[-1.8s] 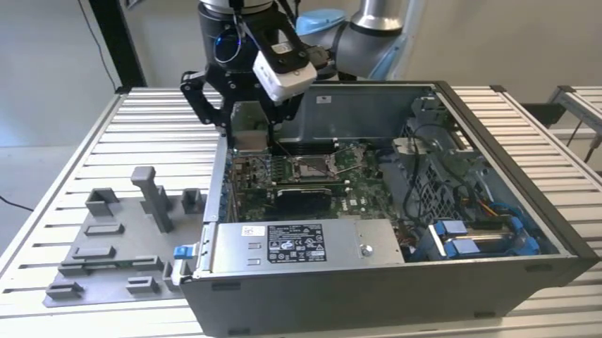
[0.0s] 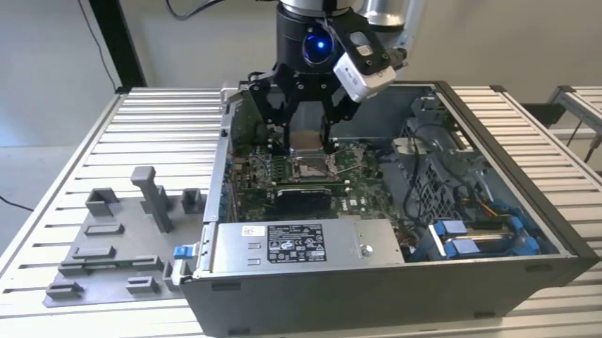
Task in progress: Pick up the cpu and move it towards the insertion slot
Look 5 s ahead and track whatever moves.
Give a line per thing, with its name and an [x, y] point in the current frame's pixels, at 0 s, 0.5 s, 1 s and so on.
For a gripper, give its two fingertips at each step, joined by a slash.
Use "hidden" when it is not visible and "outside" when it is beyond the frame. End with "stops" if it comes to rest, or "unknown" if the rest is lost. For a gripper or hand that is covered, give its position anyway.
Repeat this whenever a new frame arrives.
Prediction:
square silver CPU: [306, 141] [319, 140] [329, 139] [329, 137] [329, 137] [329, 135] [327, 130] [325, 124] [324, 119] [322, 114] [322, 111]
gripper: [300, 145]/[300, 145] [313, 146]/[313, 146] [326, 146]/[326, 146] [327, 144]/[327, 144] [327, 142]/[327, 142] [327, 142]/[327, 142] [326, 141]/[326, 141] [325, 136]/[325, 136] [322, 128]/[322, 128] [319, 120]/[319, 120] [317, 113]/[317, 113]

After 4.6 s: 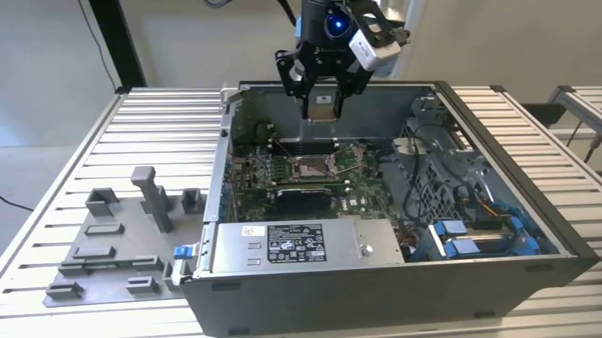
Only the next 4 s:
gripper: [319, 119]/[319, 119] [317, 112]/[317, 112] [316, 109]/[316, 109] [317, 108]/[317, 108] [318, 108]/[318, 108] [318, 107]/[318, 107] stops

